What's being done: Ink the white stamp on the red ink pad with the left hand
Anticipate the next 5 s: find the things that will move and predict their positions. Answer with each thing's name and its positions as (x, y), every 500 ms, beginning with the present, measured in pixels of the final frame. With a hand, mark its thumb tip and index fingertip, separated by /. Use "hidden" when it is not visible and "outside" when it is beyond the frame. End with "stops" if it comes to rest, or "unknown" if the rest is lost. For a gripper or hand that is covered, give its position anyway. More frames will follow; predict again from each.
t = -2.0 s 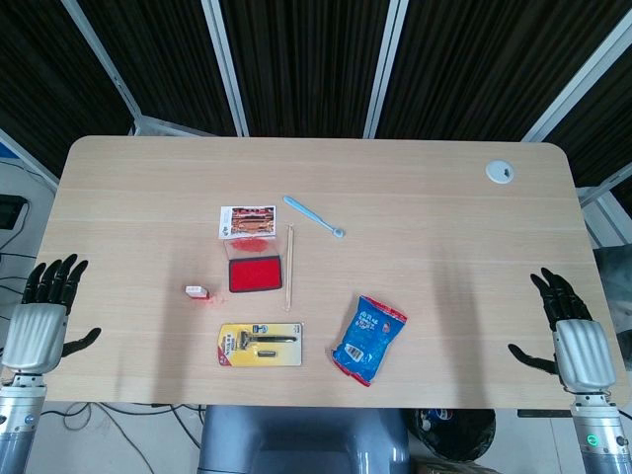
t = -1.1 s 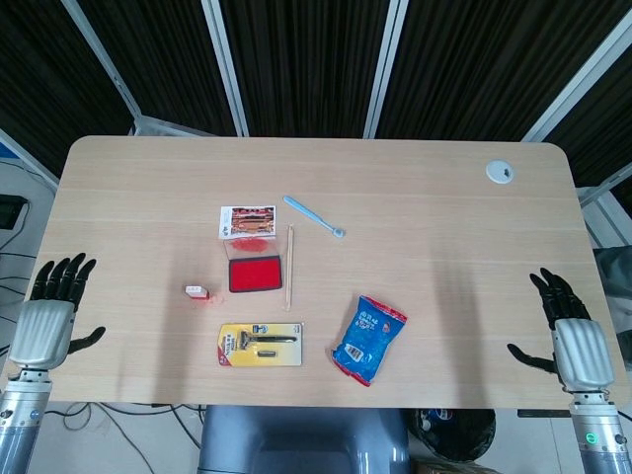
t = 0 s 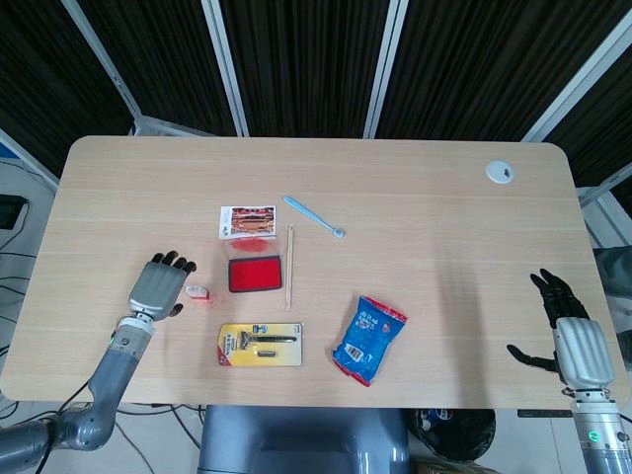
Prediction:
white stamp with red base: (197, 292) (197, 292) (197, 292) (198, 293) (199, 292) (211, 285) (228, 274) (237, 274) (239, 273) stops
left robot hand: (182, 306)/(195, 267) (192, 305)/(202, 274) (196, 301)/(205, 276) (196, 299)/(204, 279) (196, 297)/(203, 280) (209, 290)/(214, 272) (225, 279)/(232, 263) (234, 278)/(241, 264) (236, 277)/(243, 263) (239, 279)/(246, 264) (240, 280)/(248, 266)

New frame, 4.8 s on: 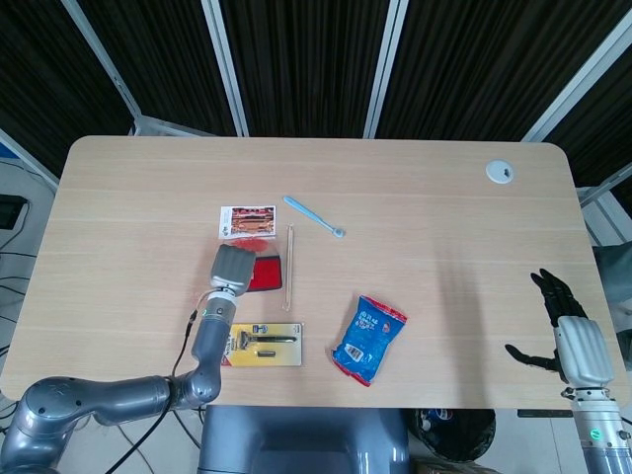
white stamp with red base: (243, 276) hidden (243, 275) hidden hidden hidden (227, 271) (204, 279) (202, 291) (205, 296) (206, 297)
left robot hand: (240, 280)/(248, 266) (240, 279)/(248, 266) (240, 279)/(247, 265) (238, 279)/(245, 265) (237, 278)/(244, 265) (237, 277)/(245, 263) (224, 276)/(231, 261) (201, 284)/(208, 268) (199, 295)/(207, 280) (202, 301)/(210, 285) (203, 302)/(210, 286)

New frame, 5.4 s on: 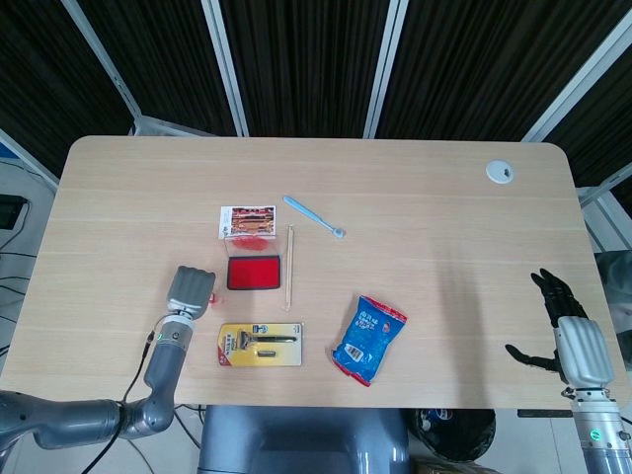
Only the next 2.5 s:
left robot hand: (201, 301)/(209, 285) (200, 301)/(209, 281) (197, 301)/(208, 269) (180, 302)/(189, 249) (136, 312)/(132, 246) (92, 331)/(73, 263)

